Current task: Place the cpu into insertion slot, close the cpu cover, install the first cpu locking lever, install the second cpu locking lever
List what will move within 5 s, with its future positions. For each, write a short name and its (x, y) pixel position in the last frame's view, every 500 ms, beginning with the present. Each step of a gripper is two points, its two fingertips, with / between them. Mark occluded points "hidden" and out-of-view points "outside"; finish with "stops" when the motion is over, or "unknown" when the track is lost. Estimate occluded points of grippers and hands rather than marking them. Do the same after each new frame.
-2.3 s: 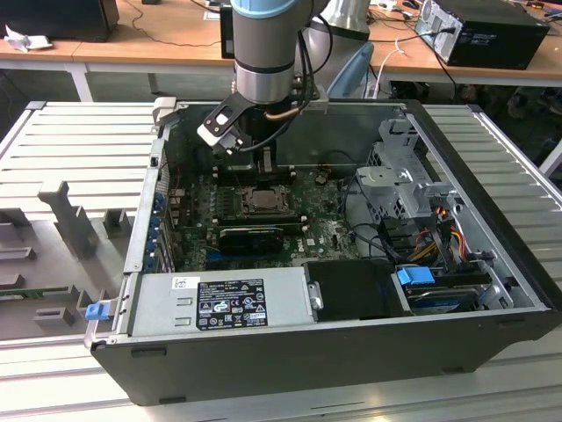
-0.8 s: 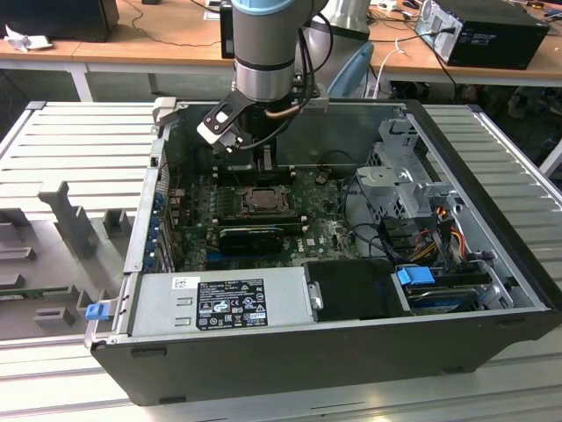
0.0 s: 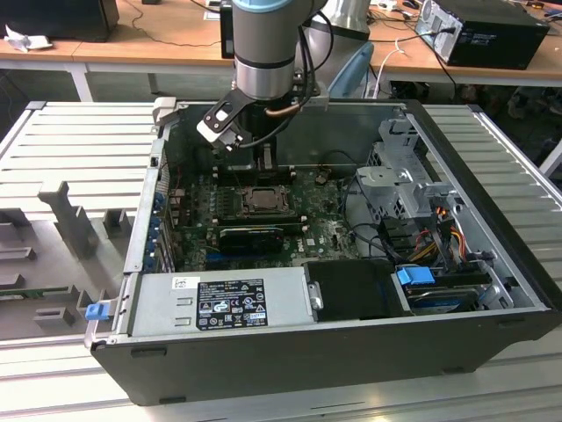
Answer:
gripper: (263, 185)/(263, 185) (263, 184)/(263, 184) (263, 183)/(263, 182) (263, 179)/(263, 179) (263, 173)/(263, 173) (264, 165)/(264, 165) (264, 157)/(264, 157) (264, 158)/(264, 158) stops

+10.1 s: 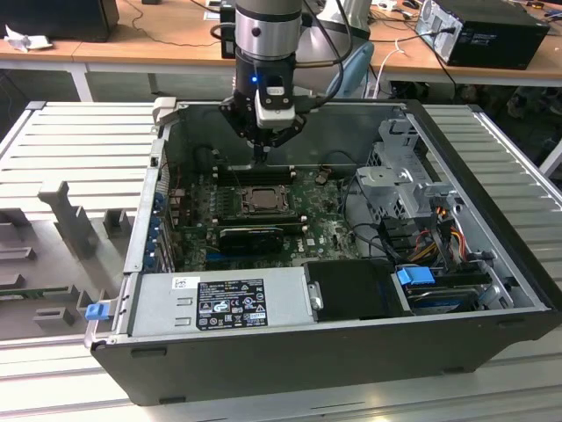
gripper: (260, 162)/(259, 162) (260, 162)/(259, 162) (259, 162)/(259, 162) (259, 162)/(259, 162) (259, 162)/(258, 162) (259, 162)/(258, 162) (259, 162)/(258, 162) (258, 163)/(258, 163) (257, 163)/(257, 163) (251, 163)/(251, 163) (242, 164)/(242, 164)

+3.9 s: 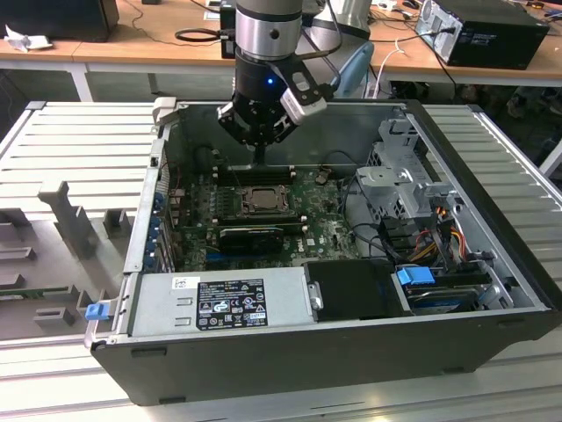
gripper: (258, 163)/(257, 163) (252, 163)/(252, 163) (245, 164)/(245, 164) (234, 168)/(234, 168) (222, 173)/(222, 173) (215, 174)/(215, 174) (217, 172)/(217, 172) (223, 170)/(223, 170) (230, 169)/(230, 169) stops

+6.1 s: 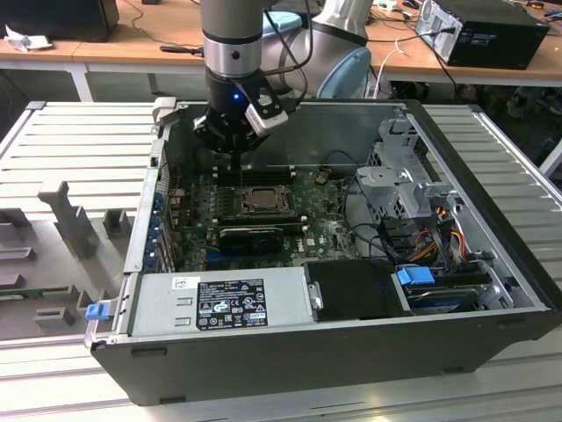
metal CPU locking lever: (241, 171) (242, 171) (250, 174) (260, 178) stops
gripper: (236, 169)/(236, 169) (238, 169)/(237, 169) (240, 169)/(240, 169) (243, 169)/(242, 169) (247, 169)/(247, 169) (250, 169)/(250, 169) (252, 169)/(251, 169) (253, 169)/(253, 169) stops

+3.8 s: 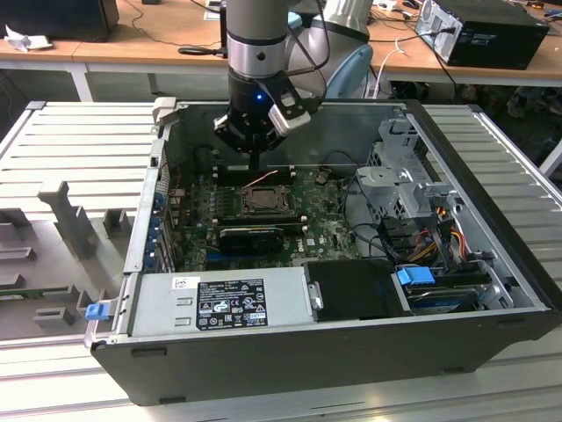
gripper: (254, 168)/(254, 168) (256, 168)/(256, 168) (256, 167)/(256, 167) (257, 171)/(257, 171) (257, 172)/(257, 172) (259, 172)/(259, 172) (262, 172)/(261, 172) (264, 173)/(264, 173) (266, 176)/(266, 176) (267, 177)/(267, 177) (270, 179)/(270, 179)

